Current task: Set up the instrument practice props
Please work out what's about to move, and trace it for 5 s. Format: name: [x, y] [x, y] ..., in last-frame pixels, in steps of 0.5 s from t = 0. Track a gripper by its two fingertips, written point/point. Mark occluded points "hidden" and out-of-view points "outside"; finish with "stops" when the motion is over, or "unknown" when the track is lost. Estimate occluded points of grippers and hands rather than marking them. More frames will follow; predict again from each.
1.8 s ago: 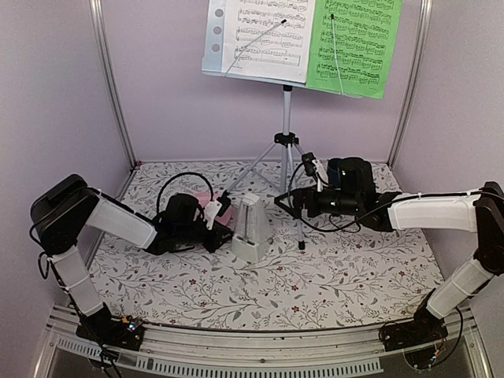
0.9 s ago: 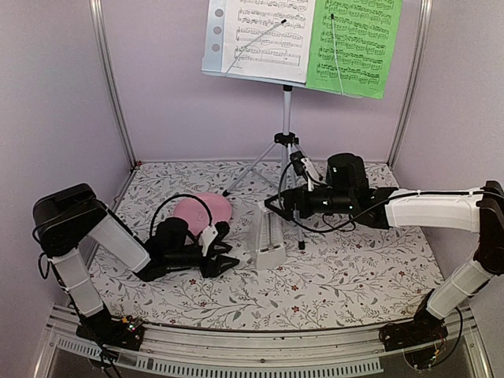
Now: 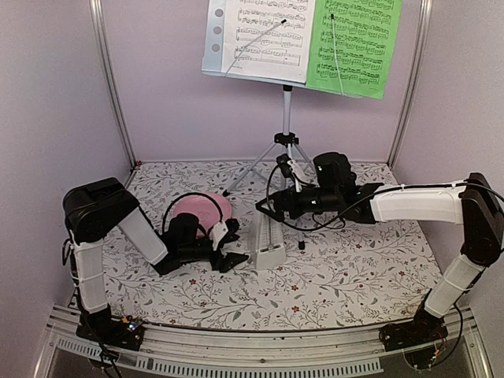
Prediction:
white metronome: [267, 236] [269, 236] [269, 235] [270, 235] [270, 235] [270, 236] [270, 237] [250, 240] [246, 242] stops
clear plastic metronome cover: [269, 228] [271, 228] [272, 227] [272, 227] [272, 227] [272, 228] [272, 230] [247, 233] [240, 235] stops
robot's left gripper: [239, 238]/[247, 258] [247, 241]/[250, 258] [247, 240]/[250, 256] [249, 237]/[251, 251] [245, 237]/[249, 254] [227, 230]/[235, 249] [224, 226]/[232, 240] [219, 226]/[228, 242] [227, 231]/[244, 252] [237, 220]/[262, 238] [240, 221]/[261, 231]
robot's right gripper: [257, 207]/[275, 199] [258, 214]/[273, 205] [258, 210]/[271, 202] [258, 209]/[270, 201] [258, 210]/[271, 201] [281, 217]/[293, 208] [292, 242]/[298, 238] [269, 261]/[274, 256] [265, 265]/[272, 257] [274, 250]/[285, 243] [273, 252]/[284, 246]

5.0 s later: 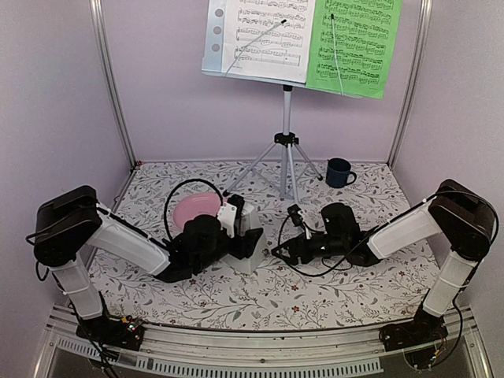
white metronome: [245, 239] [239, 239] [236, 232] [240, 225] [240, 223] [240, 223] [239, 221] [241, 218] [245, 220] [251, 228] [261, 231]
clear plastic metronome cover: [237, 232] [231, 232] [227, 227] [230, 221] [230, 220] [230, 220] [228, 218] [229, 217] [235, 219] [242, 223] [253, 225]
robot's left gripper: [241, 221]/[261, 231] [233, 221]/[254, 231] [228, 208]/[249, 222] [234, 202]/[254, 218] [233, 200]/[254, 217] [233, 200]/[254, 217] [233, 197]/[253, 215] [231, 196]/[253, 217] [238, 199]/[260, 219] [245, 206]/[265, 222] [256, 207]/[276, 219]
robot's right gripper: [273, 252]/[284, 246] [273, 249]/[284, 244] [268, 240]/[276, 237] [264, 232]/[269, 229] [262, 231]/[266, 229] [260, 234]/[262, 232] [262, 230]/[262, 230] [265, 224]/[265, 224] [272, 222]/[273, 225] [282, 228]/[290, 232] [291, 222]/[304, 222]

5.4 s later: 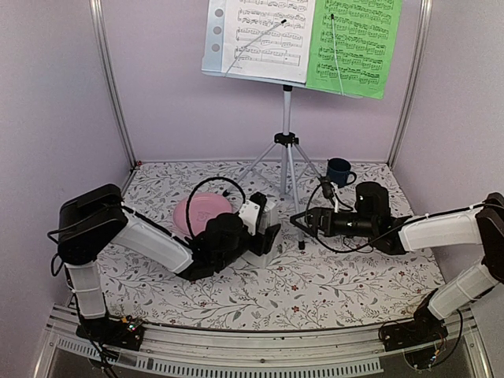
robot's left gripper: [258, 215]/[279, 226] [261, 215]/[282, 224] [262, 216]/[282, 225] [259, 212]/[287, 225] [250, 213]/[274, 227] [256, 202]/[274, 213] [259, 202]/[273, 210] [261, 202]/[273, 209] [259, 204]/[270, 212] [257, 206]/[267, 215] [257, 207]/[267, 216]
robot's right gripper: [292, 219]/[306, 219] [296, 206]/[313, 207] [298, 198]/[317, 196] [297, 197]/[316, 193] [286, 195]/[302, 192] [278, 195]/[290, 195] [273, 200]/[285, 200] [272, 202]/[283, 202] stops

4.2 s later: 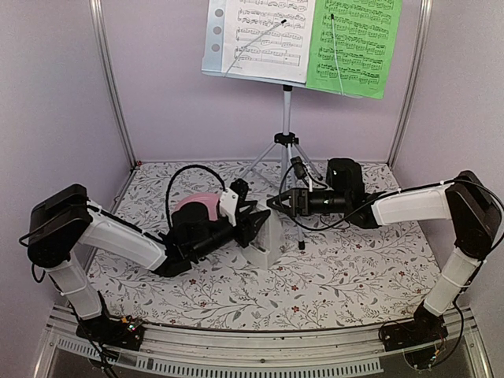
clear plastic metronome cover: [257, 228] [257, 228] [257, 228] [257, 228] [255, 229] [253, 230] [221, 239] [182, 263] [180, 267] [180, 269] [180, 271]
robot's left gripper: [259, 205]/[269, 213] [256, 207]/[266, 216] [260, 205]/[270, 215] [260, 205]/[270, 214] [258, 208]/[267, 219] [253, 208]/[262, 219] [217, 207]/[227, 211] [185, 240]/[196, 242] [185, 248]/[195, 251] [186, 250]/[196, 252] [186, 249]/[204, 254]

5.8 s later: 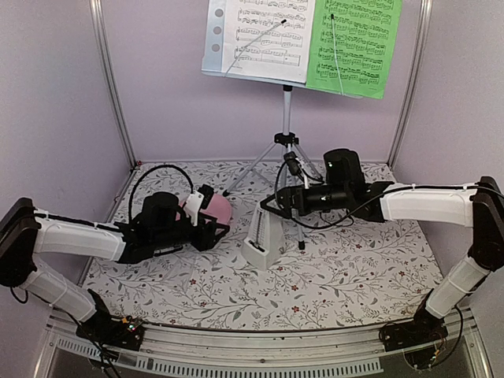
robot's left gripper: [217, 222]/[229, 230] [234, 223]/[240, 228] [239, 228]/[244, 232] [240, 236]/[244, 239] [240, 233]/[244, 236] [241, 234]/[246, 237] [243, 233]/[247, 237] [244, 234]/[248, 237] [243, 233]/[248, 237] [242, 233]/[247, 237] [213, 212]/[219, 215]
robot's right gripper: [262, 205]/[278, 201] [279, 244]/[295, 243] [281, 230]/[288, 230] [276, 219]/[287, 219] [266, 222]/[282, 216] [257, 210]/[274, 205] [265, 211]/[276, 208] [262, 217]/[281, 211] [266, 212]/[287, 208] [299, 219]/[320, 217] [322, 189]/[345, 190]

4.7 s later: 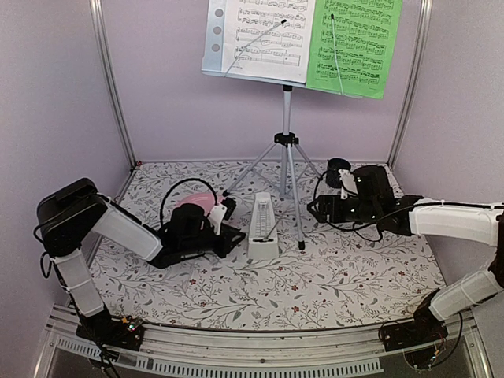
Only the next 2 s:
robot's left gripper: [239, 232]/[244, 235] [199, 199]/[207, 202] [181, 167]/[198, 171] [165, 173]/[192, 176] [169, 207]/[194, 207]
robot's right gripper: [309, 206]/[331, 206] [322, 188]/[344, 189] [328, 173]/[347, 173] [331, 186]/[349, 187] [334, 209]/[352, 210]

